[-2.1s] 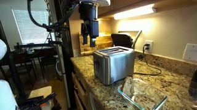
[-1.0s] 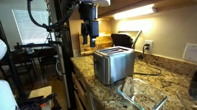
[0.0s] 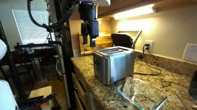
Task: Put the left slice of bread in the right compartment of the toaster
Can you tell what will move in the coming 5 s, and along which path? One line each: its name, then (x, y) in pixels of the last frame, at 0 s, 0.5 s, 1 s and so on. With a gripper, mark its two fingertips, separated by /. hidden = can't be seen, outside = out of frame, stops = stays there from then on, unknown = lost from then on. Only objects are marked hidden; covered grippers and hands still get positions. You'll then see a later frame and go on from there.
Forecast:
gripper: (93, 47)/(86, 44) (93, 47)/(86, 44) (93, 47)/(86, 44) (92, 47)/(86, 44) (97, 47)/(90, 44) (106, 50)/(99, 47) (118, 59)/(108, 54) (129, 64)/(117, 57) (139, 69)/(123, 61) (137, 67)/(122, 60) (134, 68)/(119, 60)

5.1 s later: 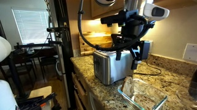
gripper: (133, 69)/(119, 61) (130, 73)/(117, 64) (127, 75)/(115, 66) (126, 76)/(114, 67) (126, 79)/(113, 69) (123, 80)/(112, 70) (121, 80)/(110, 70) (120, 83)/(109, 73) (121, 85)/(110, 75) (127, 88)/(115, 77) (131, 88)/(119, 77)

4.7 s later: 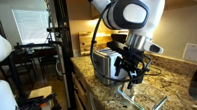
slice of bread: (128, 87) (128, 87) (128, 87) (128, 87) (128, 87) (128, 87) (129, 87) (129, 87) (130, 83) (130, 76) (127, 69)
gripper: (129, 88)/(117, 77) (132, 88)/(119, 77) (132, 89)/(119, 78) (131, 89)/(119, 78) (133, 89)/(121, 78) (136, 89)/(123, 78) (133, 88)/(125, 81) (130, 86)/(128, 84) (132, 82)/(130, 81) (131, 70)/(129, 69) (130, 65)/(128, 63)

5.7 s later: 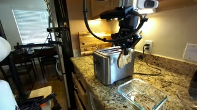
slice of bread: (124, 58) (121, 54) (120, 50) (118, 48) (117, 46) (117, 44) (116, 43) (115, 43) stops
gripper: (126, 55)/(124, 54) (123, 50)/(121, 50) (121, 46)/(119, 46) (119, 45)/(117, 45) (119, 43)/(117, 42) (118, 41)/(116, 40) (116, 39)/(114, 39) (115, 40)/(114, 39) (115, 40)/(113, 40) stops

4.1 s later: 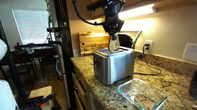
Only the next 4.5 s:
slice of bread: (114, 43) (114, 44) (115, 45) (115, 45) (115, 46) (116, 47) (116, 47) hidden hidden hidden
gripper: (114, 40)/(113, 40) (114, 41)/(113, 41) (115, 41)/(113, 41) (116, 42)/(114, 41) (116, 43)/(114, 43) (117, 43)/(115, 43) (117, 43)/(115, 43) (116, 43)/(114, 43) (116, 45)/(113, 44) (119, 44)/(111, 43)

